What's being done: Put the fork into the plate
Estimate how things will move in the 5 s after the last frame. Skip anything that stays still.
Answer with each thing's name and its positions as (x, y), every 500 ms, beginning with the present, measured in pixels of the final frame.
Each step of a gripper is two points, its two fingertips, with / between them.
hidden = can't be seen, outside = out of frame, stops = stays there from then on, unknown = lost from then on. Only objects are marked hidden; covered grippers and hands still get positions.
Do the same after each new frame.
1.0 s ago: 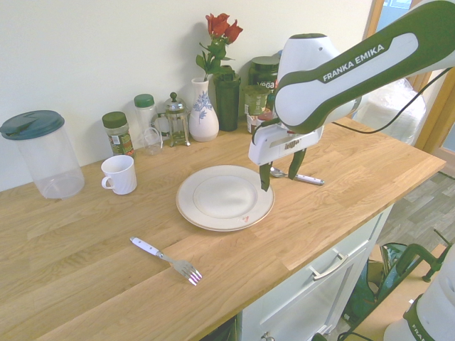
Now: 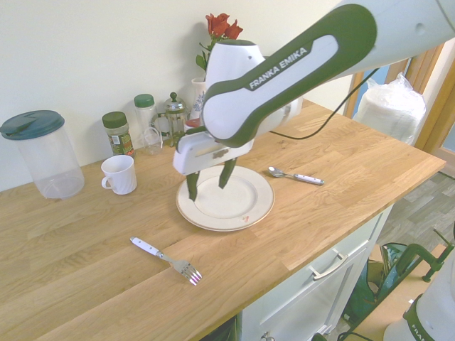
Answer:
fork with white handle: (166, 259) (166, 259) (166, 259) (166, 259) (166, 259) (166, 260) (165, 259) (168, 227) (197, 186) (226, 193) (227, 199)
robot gripper: (193, 200)/(222, 188) (153, 223)/(185, 204) (132, 247)/(165, 223) (139, 266)/(168, 241) (147, 267)/(168, 249) (154, 264)/(163, 255) (155, 263)/(161, 256) (159, 229)/(166, 224) (188, 187)/(195, 183) (218, 194)/(224, 190) (219, 201)/(225, 197)

